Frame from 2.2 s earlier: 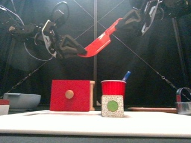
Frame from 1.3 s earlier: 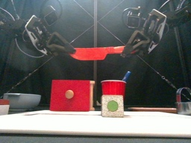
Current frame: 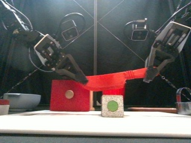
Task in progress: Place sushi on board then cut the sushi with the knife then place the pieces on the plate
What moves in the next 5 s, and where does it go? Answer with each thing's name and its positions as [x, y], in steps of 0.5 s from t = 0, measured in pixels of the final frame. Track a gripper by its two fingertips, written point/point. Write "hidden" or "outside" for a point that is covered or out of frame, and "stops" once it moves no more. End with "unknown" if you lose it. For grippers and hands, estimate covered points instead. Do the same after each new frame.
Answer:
red plastic knife: [115, 80] [117, 84] [119, 87] [120, 89] [121, 91] [121, 94] [120, 96] [120, 98] [119, 94] [119, 101] [118, 96]
robot's left gripper: [82, 76]/[81, 74] [85, 79]/[84, 78] [86, 77]/[85, 75] [86, 77]/[85, 75] [85, 81]/[84, 80] [84, 87]/[82, 86] [83, 89]/[81, 89] [83, 87]/[81, 87] [83, 83]/[81, 83] [82, 89]/[79, 89] [83, 81]/[81, 80]
robot's right gripper: [148, 73]/[148, 74] [151, 79]/[150, 80] [153, 80]/[152, 81] [154, 81]/[153, 82] [156, 86]/[155, 87] [157, 96]/[156, 97] [156, 97]/[155, 97] [156, 95]/[155, 95] [154, 90]/[153, 90] [156, 101]/[155, 101] [151, 85]/[150, 86]

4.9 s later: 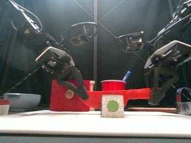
red plastic knife: [118, 98] [118, 92] [119, 87] [119, 86] [119, 91] [118, 100] [119, 87] [119, 79] [119, 81] [119, 83] [119, 81]
robot's left gripper: [82, 86]/[80, 85] [84, 70]/[82, 69] [83, 73]/[81, 72] [83, 74]/[80, 72] [81, 80]/[79, 79] [78, 89]/[75, 88] [82, 73]/[80, 71] [80, 66]/[77, 63] [78, 72]/[75, 70] [78, 73]/[74, 70] [78, 69]/[75, 66]
robot's right gripper: [153, 90]/[152, 91] [151, 76]/[150, 77] [154, 79]/[153, 79] [156, 79]/[155, 80] [158, 86]/[157, 86] [161, 99]/[160, 99] [158, 84]/[157, 84] [160, 75]/[159, 76] [163, 81]/[161, 82] [163, 81]/[161, 81] [162, 79]/[161, 79]

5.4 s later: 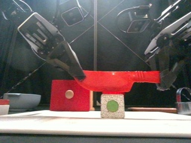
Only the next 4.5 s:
red plastic knife: [119, 80] [118, 81] [119, 83] [119, 91] [118, 101] [117, 85] [116, 80] [116, 86] [117, 82] [122, 75]
robot's left gripper: [77, 68]/[74, 65] [76, 71]/[73, 68] [75, 73]/[72, 70] [74, 81]/[70, 79] [73, 85]/[69, 83] [79, 62]/[77, 60] [81, 73]/[78, 72] [80, 78]/[77, 77] [83, 71]/[80, 68] [89, 53]/[86, 44]
robot's right gripper: [164, 78]/[162, 78] [164, 78]/[162, 79] [168, 79]/[166, 80] [171, 92]/[169, 92] [172, 99]/[170, 99] [165, 74]/[163, 74] [157, 81]/[156, 81] [157, 85]/[155, 85] [155, 78]/[153, 79] [166, 72]/[164, 73]

